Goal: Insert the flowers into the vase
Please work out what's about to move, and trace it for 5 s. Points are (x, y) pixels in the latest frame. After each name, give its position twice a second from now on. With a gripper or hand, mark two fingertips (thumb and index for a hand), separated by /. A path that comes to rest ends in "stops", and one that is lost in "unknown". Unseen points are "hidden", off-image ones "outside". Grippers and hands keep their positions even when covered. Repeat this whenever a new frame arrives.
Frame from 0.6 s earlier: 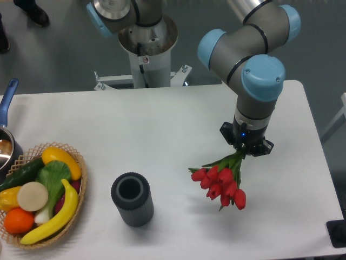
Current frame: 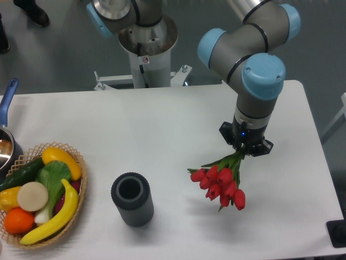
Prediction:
red tulip bouquet: (223, 179) (202, 187) (181, 194) (161, 197) (147, 178) (135, 156) (125, 143) (118, 143) (111, 145) (109, 152) (110, 159)
gripper: (241, 155)/(241, 155) (228, 170)/(228, 170) (208, 186)/(208, 186) (175, 189)/(175, 189) (159, 184)/(159, 184) (144, 170)/(144, 170) (130, 160)/(130, 160) (121, 161)/(121, 160) (118, 164)/(118, 163) (116, 171)/(115, 169) (117, 175)/(116, 173)

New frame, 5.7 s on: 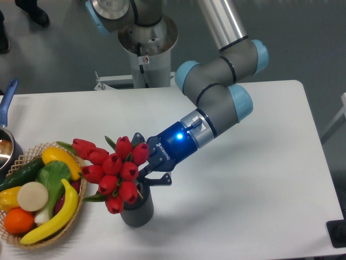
red tulip bouquet: (113, 172) (115, 179) (116, 183) (117, 186) (121, 187) (126, 188) (129, 188) (129, 188) (131, 182) (141, 155) (150, 128)
dark gray ribbed vase: (133, 199) (133, 199) (133, 199) (133, 199) (133, 199) (133, 199) (133, 199) (133, 199) (135, 194) (143, 172) (151, 150)
human hand: outside outside outside outside outside outside outside outside (123, 212)/(160, 198) (128, 192)/(165, 180) (134, 172)/(170, 162)
gripper: (120, 185)/(118, 183) (120, 190)/(117, 186) (121, 193)/(118, 188) (121, 195)/(117, 188) (125, 200)/(116, 185) (132, 203)/(115, 176) (141, 203)/(121, 172) (157, 196)/(135, 166) (193, 184)/(168, 158) (234, 179)/(204, 159) (261, 168)/(230, 156)

